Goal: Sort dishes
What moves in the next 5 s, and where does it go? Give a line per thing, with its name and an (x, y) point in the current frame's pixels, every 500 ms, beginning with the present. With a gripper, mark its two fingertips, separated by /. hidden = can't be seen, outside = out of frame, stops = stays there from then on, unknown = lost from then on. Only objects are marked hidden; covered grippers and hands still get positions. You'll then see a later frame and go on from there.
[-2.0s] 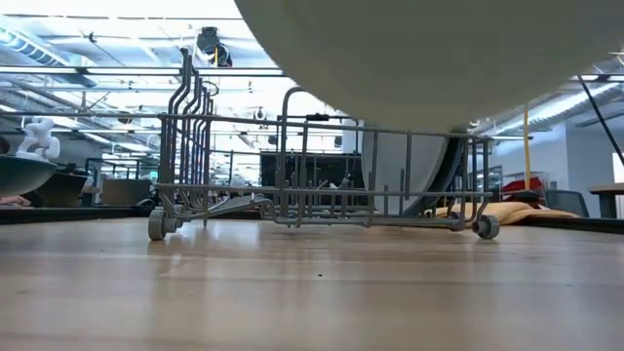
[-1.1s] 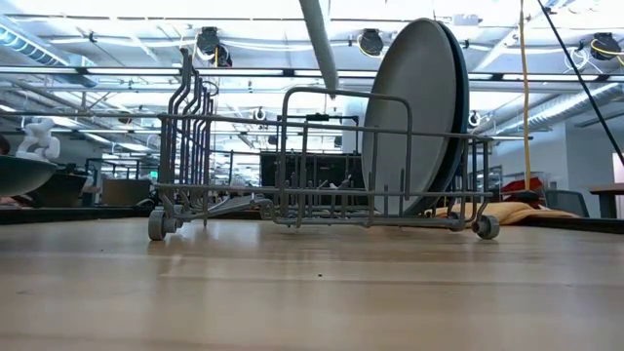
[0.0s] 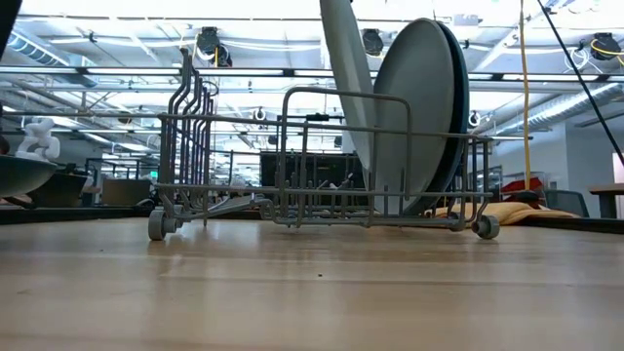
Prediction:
white plate: (350, 74) (367, 103) (363, 86) (358, 67) (349, 70) (352, 90) (358, 112) (370, 114) (383, 115) (396, 119) (401, 120)
robot's left gripper: (350, 5)/(351, 4) (372, 39)/(373, 38) (365, 9)/(366, 8) outside outside (350, 17)/(351, 16) (359, 49)/(360, 48) (371, 50)/(382, 42) (415, 35)/(439, 10) (411, 10)/outside outside

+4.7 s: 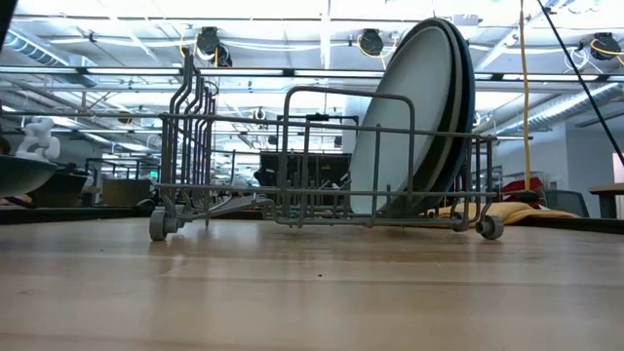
shallow teal bowl: (10, 175) (10, 175) (10, 175) (10, 175) (10, 175) (9, 175) (48, 139) (123, 72) (198, 4) hidden (355, 6)

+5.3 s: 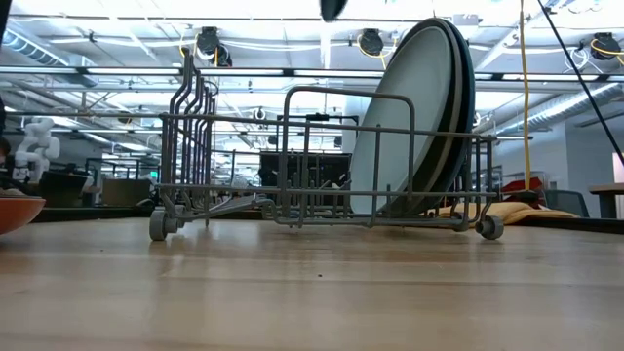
shallow teal bowl: (334, 0) (325, 0) (315, 0) (307, 21) (312, 54) (335, 55) (354, 66) (355, 110) (347, 126) (356, 121) (360, 132)
robot's left gripper: outside outside outside outside outside (339, 25)/(339, 25) outside (369, 38)/(369, 38) (361, 58)/(361, 58) (373, 36)/(373, 36) (375, 63)/(375, 63)

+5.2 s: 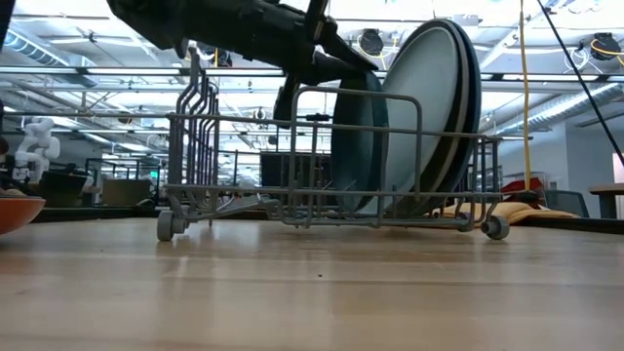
shallow teal bowl: (359, 141) (358, 144) (359, 141) (365, 136) (370, 139) stops
robot's left gripper: (376, 70)/(376, 70) (375, 81)/(378, 75) (372, 81)/(383, 53) (367, 67)/(378, 38) (364, 68)/(376, 40) (370, 58)/(385, 23) (373, 73)/(395, 39) (383, 81)/(407, 49) (392, 100)/(417, 71) (409, 69)/(410, 67) (401, 57)/(401, 57)

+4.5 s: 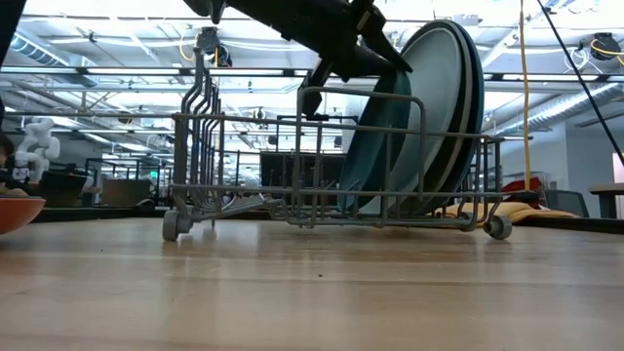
shallow teal bowl: (375, 139) (371, 139) (366, 139) (362, 140) (361, 142) (360, 144) (354, 147) (339, 156) (306, 178) (299, 182) (299, 182)
robot's left gripper: (409, 69)/(410, 67) (401, 57)/(401, 57) (391, 63)/(391, 63) (366, 75)/(366, 75) (366, 83)/(373, 62) (364, 78)/(372, 53) (340, 89)/(352, 67) (318, 60)/(331, 38) outside outside (196, 9)/outside

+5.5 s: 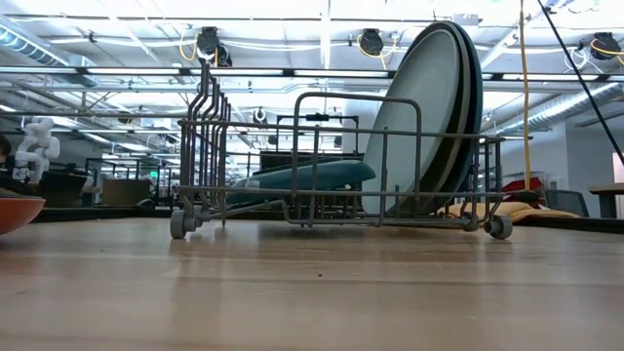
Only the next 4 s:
robot's left gripper: outside outside outside outside outside outside (347, 80)/(348, 81) (298, 119)/(293, 122) (276, 143)/(282, 140)
robot's right gripper: outside (312, 113)/(312, 113) (317, 132)/(317, 132) outside outside outside outside outside outside

